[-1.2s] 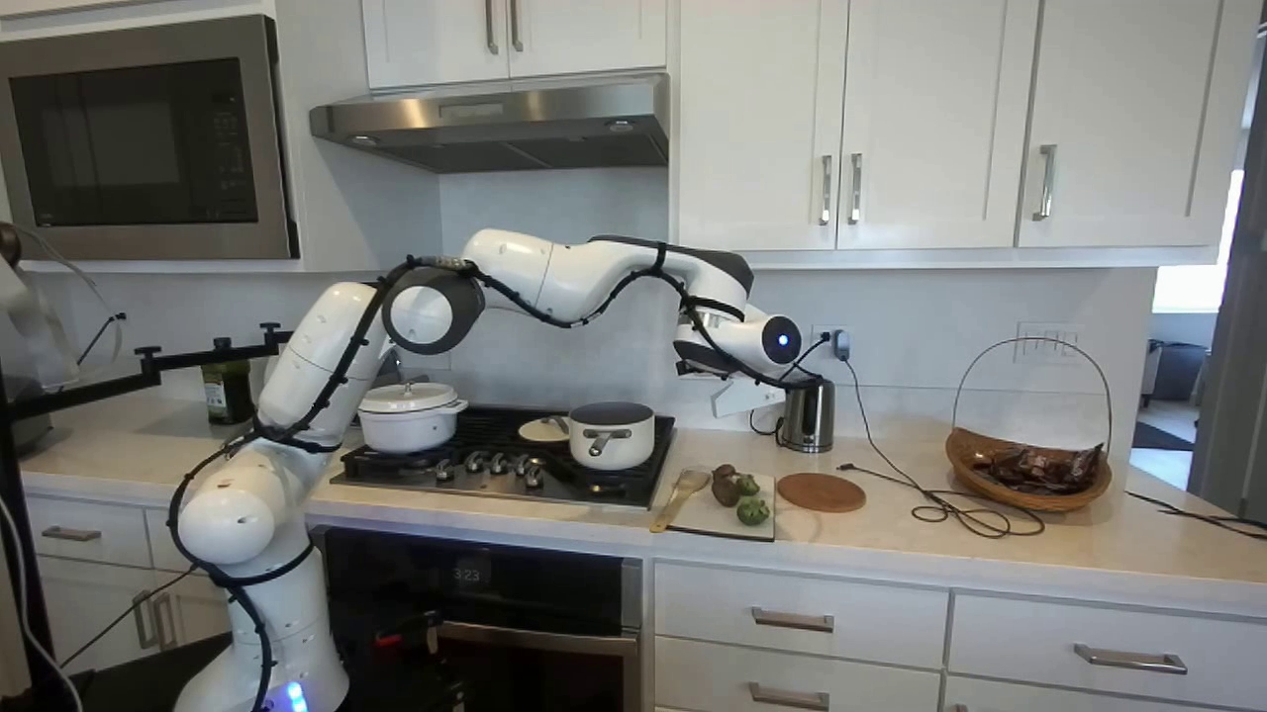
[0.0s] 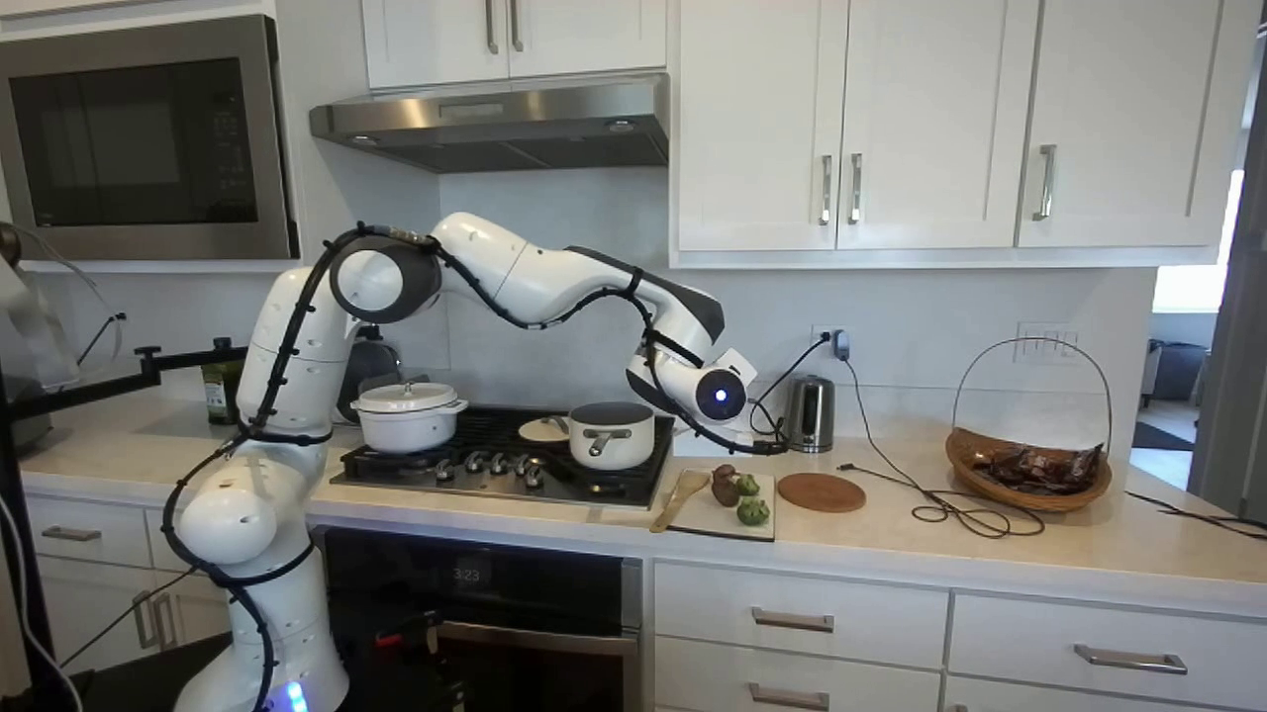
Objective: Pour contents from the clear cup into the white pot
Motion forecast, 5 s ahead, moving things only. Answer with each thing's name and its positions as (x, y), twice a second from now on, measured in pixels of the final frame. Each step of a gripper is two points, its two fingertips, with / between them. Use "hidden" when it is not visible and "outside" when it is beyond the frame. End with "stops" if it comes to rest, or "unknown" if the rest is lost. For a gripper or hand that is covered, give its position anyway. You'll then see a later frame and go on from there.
gripper: (711, 401)/(684, 401) (708, 418)/(681, 416) (706, 429)/(679, 426) (706, 446)/(679, 442) (703, 467)/(676, 462) (707, 478)/(680, 475) (710, 487)/(683, 485) (710, 494)/(684, 491) (711, 500)/(684, 497) (722, 498)/(681, 494) (725, 494)/(683, 490)

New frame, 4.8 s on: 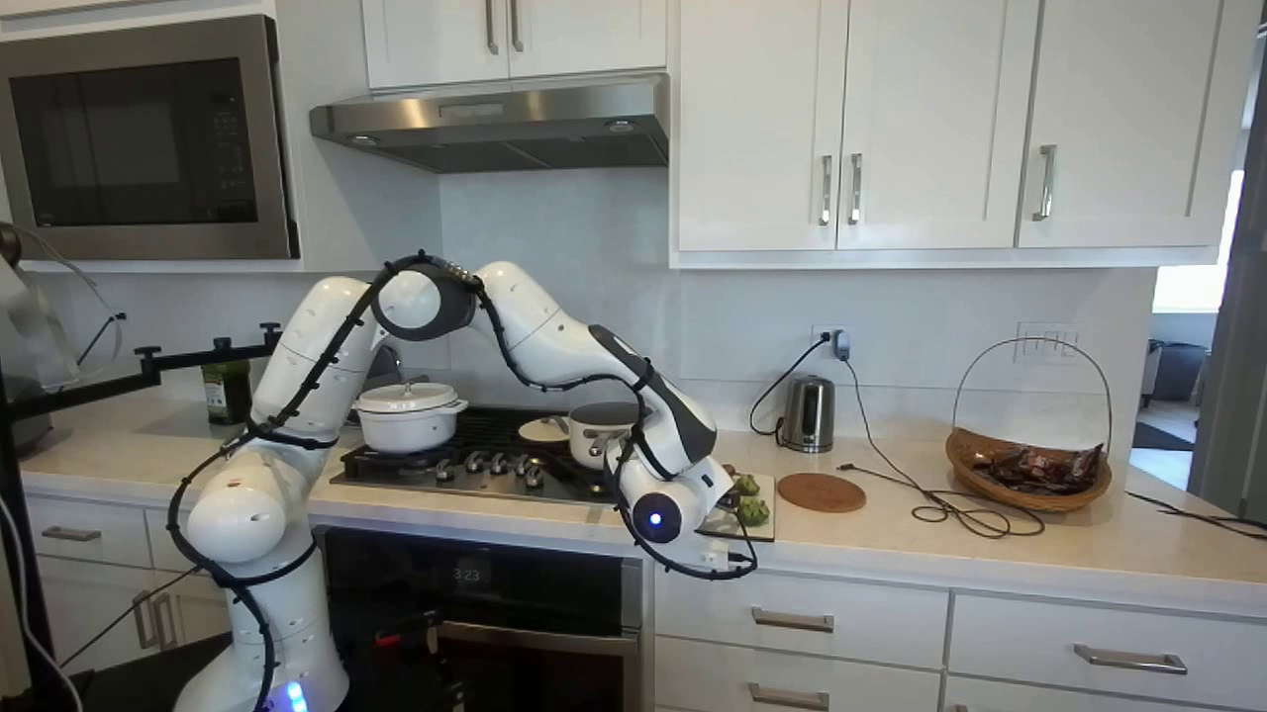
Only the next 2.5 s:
gripper: (724, 496)/(682, 492) (727, 480)/(685, 478) (725, 449)/(683, 454) (729, 401)/(690, 419) (724, 366)/(688, 391) (719, 358)/(684, 384)

